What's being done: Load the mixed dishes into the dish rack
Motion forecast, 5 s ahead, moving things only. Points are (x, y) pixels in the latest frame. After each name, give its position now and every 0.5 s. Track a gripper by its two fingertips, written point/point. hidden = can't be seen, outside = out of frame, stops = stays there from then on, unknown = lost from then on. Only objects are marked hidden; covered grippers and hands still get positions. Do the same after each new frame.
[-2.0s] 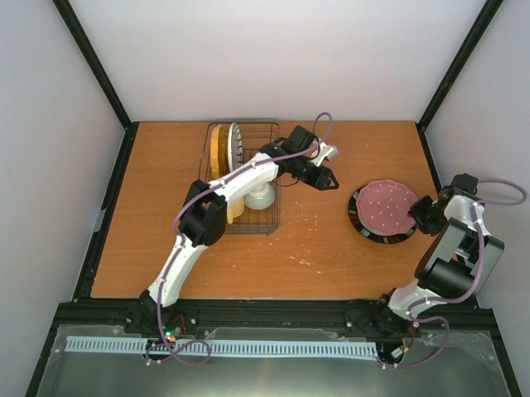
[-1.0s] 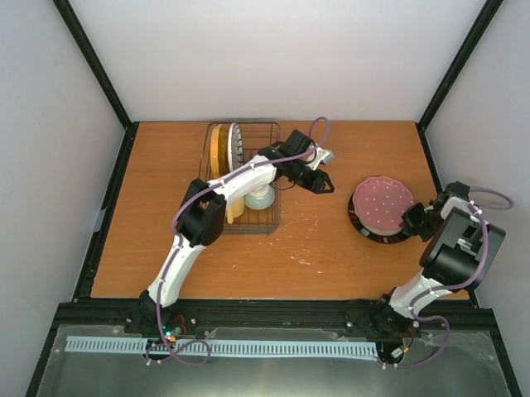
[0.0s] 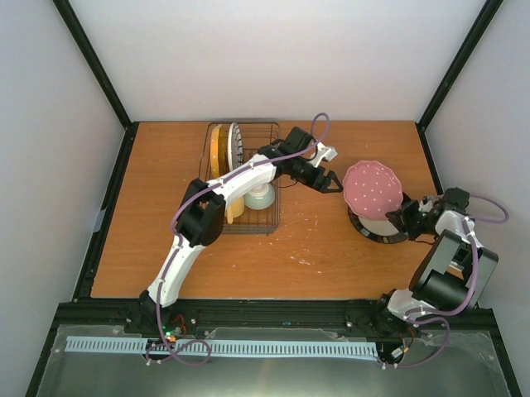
pink polka-dot plate: (373, 190) (355, 184) (351, 182) (294, 154) (266, 105) (254, 135) (249, 143) (248, 148) (248, 151) stops
robot's left gripper: (327, 185)/(342, 191) (334, 184)/(346, 187) (338, 182)/(341, 183) (284, 156)/(289, 157) (250, 94)/(257, 94) (242, 139)/(248, 140) (237, 143)/(243, 144) (239, 148)/(244, 149) (239, 147)/(244, 148) (238, 146)/(244, 147) (242, 150)/(248, 151)
robot's right gripper: (387, 215)/(388, 215) (371, 207)/(372, 208) (368, 198)/(371, 206) (378, 191)/(384, 200) (375, 195)/(380, 204) (374, 195)/(379, 203) stops

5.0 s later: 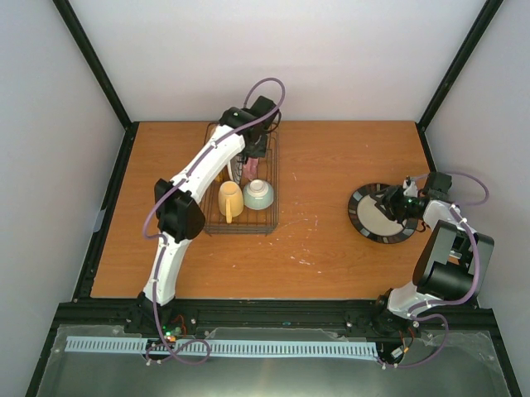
pale green bowl: (258, 194) (258, 194) (261, 198) (255, 211) stops
robot's left gripper: (242, 150)/(248, 151) (244, 151)/(249, 152) (241, 156)/(246, 156) (239, 163)/(249, 163) (229, 161)/(258, 161) (230, 133)/(261, 131) (279, 93)/(307, 97) (312, 142)/(332, 151) (302, 132)/(323, 142) (293, 135)/(315, 144) (289, 135)/(311, 143)
robot's right gripper: (372, 195)/(376, 203) (372, 195)/(376, 203) (371, 197)/(374, 206) (369, 197)/(373, 205) (370, 196)/(374, 204) (372, 196)/(376, 203) (396, 191)/(403, 199) (402, 231)/(408, 242) (401, 225)/(403, 237) stops

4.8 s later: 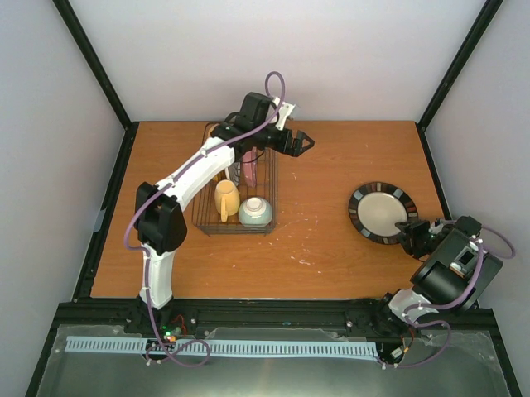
cream plate with dark patterned rim: (383, 213) (382, 213) (382, 214) (382, 214) (381, 214) (376, 203) (374, 196) (356, 176) (347, 167) (343, 162) (328, 145)
robot's left gripper: (290, 136)/(312, 144) (290, 134)/(312, 141) (286, 136)/(308, 143) (278, 135)/(301, 141) (275, 134)/(297, 139) (275, 134)/(297, 139) (284, 140)/(303, 143) (293, 152)/(308, 150) (306, 157)/(318, 153) (321, 152)/(322, 152) (315, 145)/(316, 145)
robot's right gripper: (397, 226)/(399, 237) (404, 225)/(407, 236) (415, 221)/(419, 233) (413, 229)/(417, 241) (406, 230)/(410, 242) (395, 223)/(395, 225) (394, 213)/(394, 214) (375, 192)/(376, 193) (371, 185)/(371, 185) (366, 178)/(366, 179) (363, 168)/(365, 178)

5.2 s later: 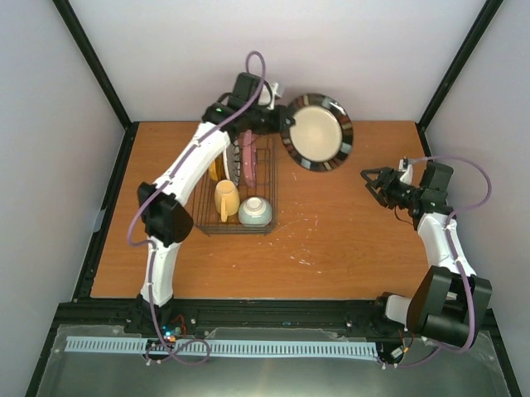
cream plate with dark patterned rim: (316, 132) (269, 113) (269, 125) (266, 137) (265, 164) (266, 159) (263, 148) (255, 150) (255, 152) stops
pale green bowl: (255, 212) (255, 212) (255, 212) (255, 212) (255, 212) (255, 212) (254, 211) (248, 212) stops
yellow mug: (227, 199) (227, 199) (227, 199) (227, 199) (227, 199) (227, 199) (226, 199) (221, 199) (219, 199) stops
robot's left gripper: (292, 123)/(293, 123) (251, 102)/(252, 102) (257, 110)/(259, 111) (254, 126)/(256, 126) (251, 147)/(252, 147) (251, 141)/(252, 141) (249, 129)/(251, 130) (243, 130)/(244, 131) (243, 140)/(244, 140) (248, 148)/(256, 151) (243, 141)/(272, 151)
robot's right gripper: (363, 172)/(367, 183) (360, 195)/(368, 206) (357, 202)/(364, 212) (354, 203)/(360, 214) (352, 208)/(358, 218) (351, 207)/(357, 217) stops

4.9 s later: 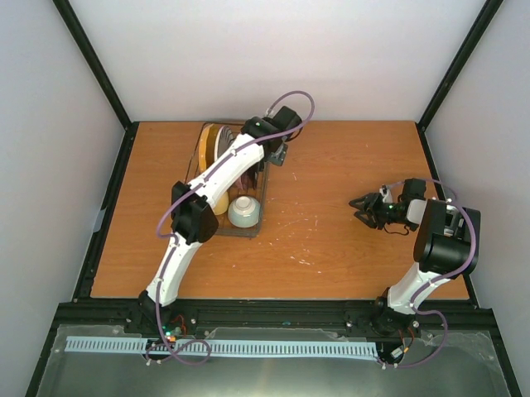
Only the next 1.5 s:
robot's left gripper: (242, 144)/(271, 154) (248, 76)/(285, 78) (126, 90)/(159, 75) (130, 132)/(158, 116)
robot's right gripper: (350, 203)/(354, 213) (353, 197)/(359, 207) (373, 151)/(383, 158) (355, 130)/(369, 132)

